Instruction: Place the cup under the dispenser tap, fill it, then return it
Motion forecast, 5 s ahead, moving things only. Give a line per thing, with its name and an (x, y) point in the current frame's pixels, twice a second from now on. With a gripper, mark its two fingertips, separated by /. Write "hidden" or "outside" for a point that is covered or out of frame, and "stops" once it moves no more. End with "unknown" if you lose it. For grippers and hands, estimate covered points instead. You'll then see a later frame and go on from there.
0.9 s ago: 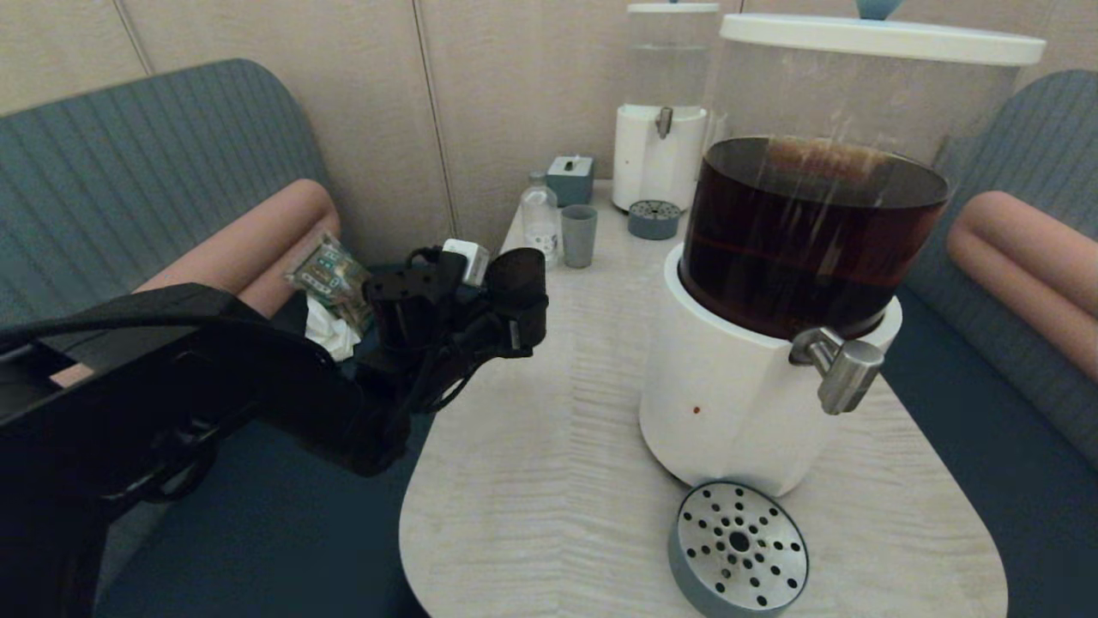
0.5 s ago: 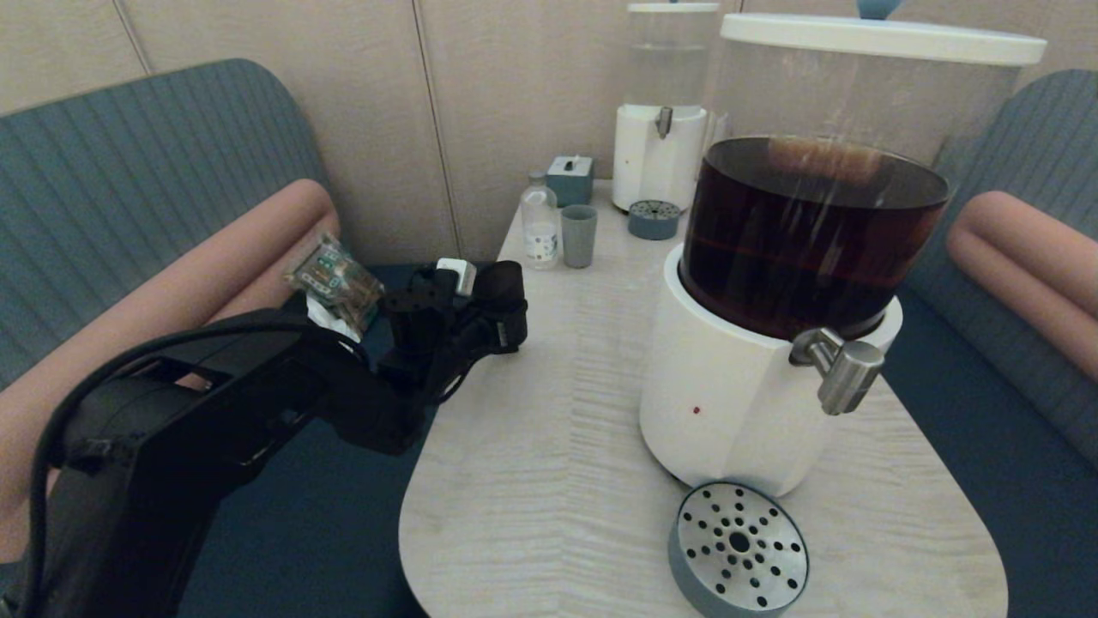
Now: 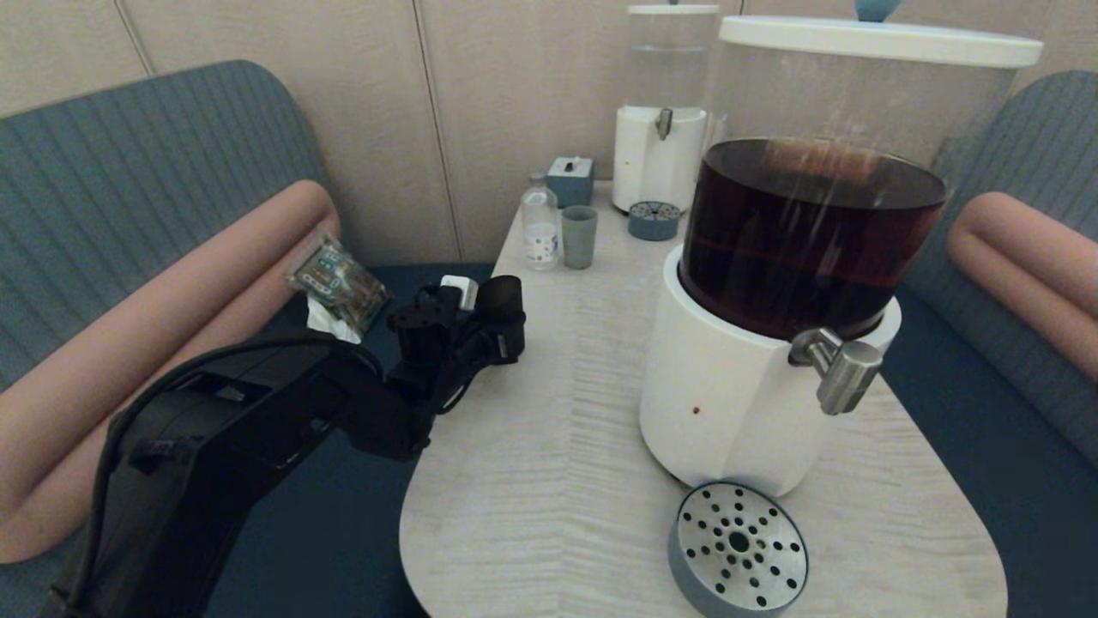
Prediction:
robot's left gripper: (487, 317)/(517, 321) (484, 325)/(522, 330) (478, 316)/(527, 324) (458, 319)/(516, 328) (409, 319)/(480, 332) (317, 339)/(405, 358) (256, 363)/(313, 375) (187, 398)/(189, 398) (16, 407)/(19, 407) outside outside

